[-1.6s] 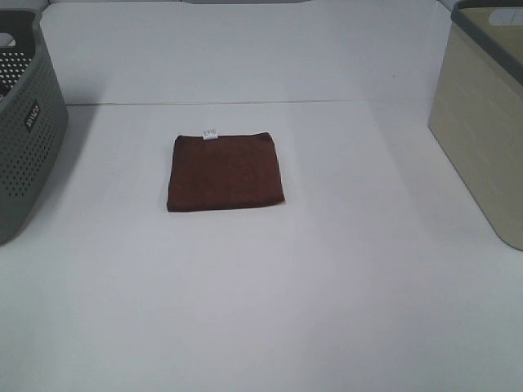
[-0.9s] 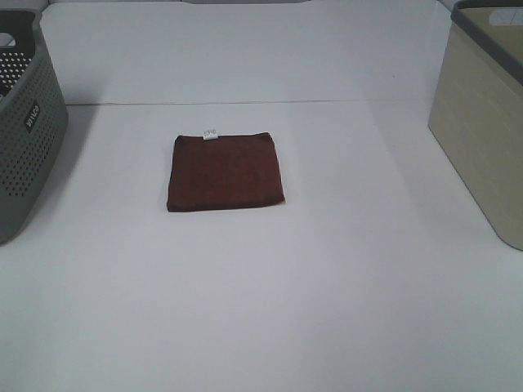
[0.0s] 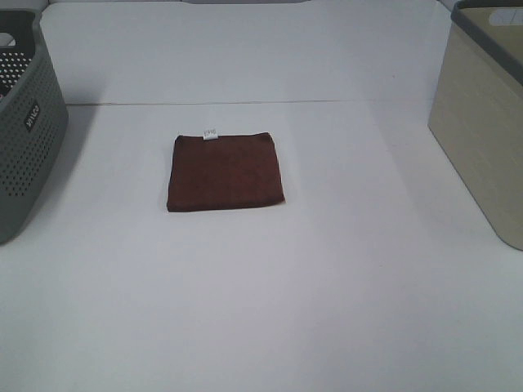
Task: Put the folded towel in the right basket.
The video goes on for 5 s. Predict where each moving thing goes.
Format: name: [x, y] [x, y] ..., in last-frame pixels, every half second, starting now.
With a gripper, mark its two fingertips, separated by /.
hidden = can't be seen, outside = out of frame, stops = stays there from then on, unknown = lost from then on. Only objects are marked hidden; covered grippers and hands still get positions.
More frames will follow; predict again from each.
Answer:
black robot gripper: outside outside outside outside outside outside outside [496, 129]/[514, 132] [354, 138]/[398, 146] [306, 142]/[346, 153] [272, 148]/[309, 163]

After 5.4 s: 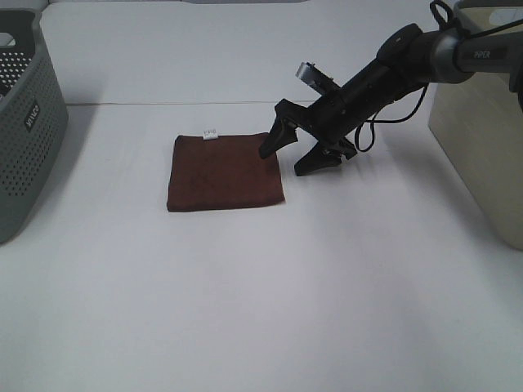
folded brown towel: [226, 172] [231, 168] [237, 163] [298, 110] [375, 40] [445, 20] [487, 24] hidden hidden hidden hidden
black robot gripper: [261, 157]/[297, 173] [262, 147]/[286, 155] [262, 138]/[276, 137] [302, 80]/[312, 76] outside outside outside outside outside outside outside

